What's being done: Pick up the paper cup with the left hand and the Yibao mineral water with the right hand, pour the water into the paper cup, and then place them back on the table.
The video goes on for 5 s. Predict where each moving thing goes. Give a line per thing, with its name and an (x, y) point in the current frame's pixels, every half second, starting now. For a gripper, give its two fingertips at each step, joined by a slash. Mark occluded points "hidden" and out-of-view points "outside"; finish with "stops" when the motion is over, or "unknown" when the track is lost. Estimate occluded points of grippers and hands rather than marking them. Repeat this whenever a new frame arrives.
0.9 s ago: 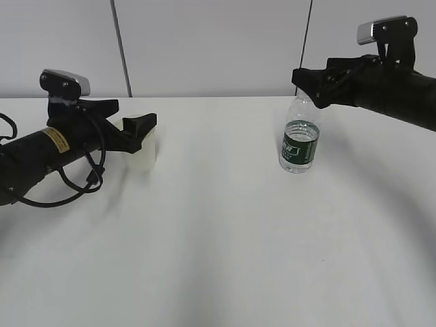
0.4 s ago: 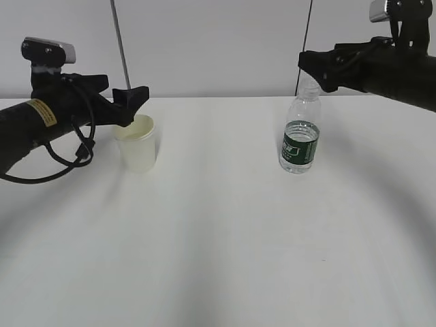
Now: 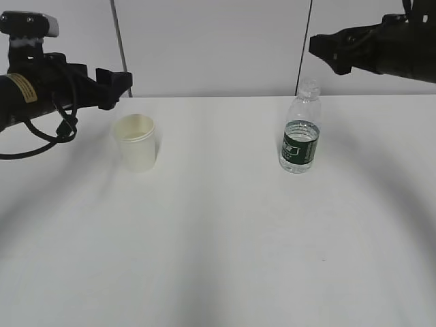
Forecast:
robot's left gripper: (98, 67)/(127, 74) (65, 57)/(99, 61) (46, 45)/(81, 46) (15, 105)/(51, 103) outside/(34, 171) outside/(10, 205) outside outside outside outside outside
robot's right gripper: (335, 42)/(366, 37) (363, 20)/(399, 17) outside (400, 7)/outside (400, 8)/outside (401, 8)/outside (401, 6)/outside stops

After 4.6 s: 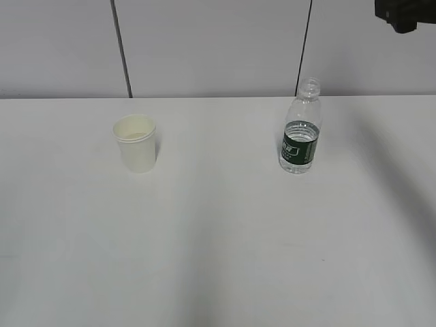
robot's right gripper: (402, 4)/outside (402, 4)/outside (402, 3)/outside outside (424, 19)/outside (416, 65)/outside outside outside outside outside outside

